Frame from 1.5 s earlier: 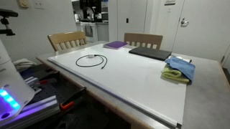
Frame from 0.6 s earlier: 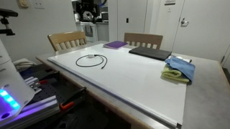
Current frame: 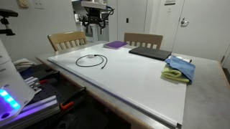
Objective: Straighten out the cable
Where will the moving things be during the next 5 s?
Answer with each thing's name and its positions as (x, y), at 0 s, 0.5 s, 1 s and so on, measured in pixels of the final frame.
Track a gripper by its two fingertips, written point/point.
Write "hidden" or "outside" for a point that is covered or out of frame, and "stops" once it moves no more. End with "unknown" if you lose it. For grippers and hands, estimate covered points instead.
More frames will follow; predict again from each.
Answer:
gripper: (101, 34)/(88, 33) (100, 38)/(88, 37) (94, 42)/(83, 41) (92, 44)/(82, 44) (90, 44)/(82, 44) (90, 45)/(85, 46) (91, 44)/(89, 47) (90, 45)/(90, 49) (91, 49)/(91, 53) (92, 50)/(90, 54) (91, 52)/(89, 57)

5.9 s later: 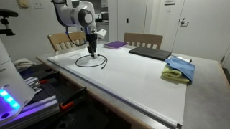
black cable: (92, 61) (95, 61) (99, 62) (101, 62) (103, 64) (103, 66) (104, 68) (104, 69) stops
white charger block: (95, 56) (104, 53) (115, 51) (120, 52) (128, 56) (135, 64) (141, 70) (143, 74) (144, 80) stops
gripper: (94, 54)/(93, 57) (105, 52)/(103, 54) (117, 50)/(112, 52) (122, 52)/(117, 53) (130, 55)/(123, 57) (139, 64)/(131, 64) (145, 70)/(137, 69) (148, 77)/(142, 73) (148, 83)/(143, 78) (148, 84)/(142, 79) (146, 70)/(133, 67)

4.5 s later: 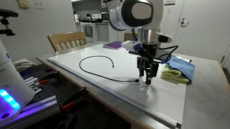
gripper: (148, 84)/(142, 79) (145, 69)/(132, 66) (127, 58)/(115, 57) (122, 58)/(110, 57) (117, 54)/(105, 54) (115, 54)/(103, 55) (118, 56)/(106, 58) (117, 59)/(106, 62) (114, 60)/(106, 62) (110, 61)/(109, 61) (111, 57)/(111, 58)

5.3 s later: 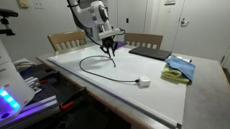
black cable: (103, 71) (103, 71) (103, 71) (103, 71) (103, 71) (101, 70) (100, 69) (98, 69) (96, 68) (94, 68) (93, 68)
gripper: (113, 56)/(110, 57) (119, 57)/(110, 60) (115, 59)/(110, 60) (111, 60)/(111, 60) (111, 58)/(110, 58) (103, 55)/(103, 55) (102, 54)/(102, 54) (94, 53)/(93, 53) (92, 53)/(92, 53) (86, 52)/(86, 52) (85, 51)/(85, 52)

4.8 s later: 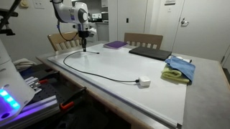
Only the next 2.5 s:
gripper: (85, 51)/(85, 51) (84, 51)/(84, 51) (79, 49)/(79, 49) (79, 49)/(79, 50) (73, 48)/(73, 48) (65, 47)/(66, 47)

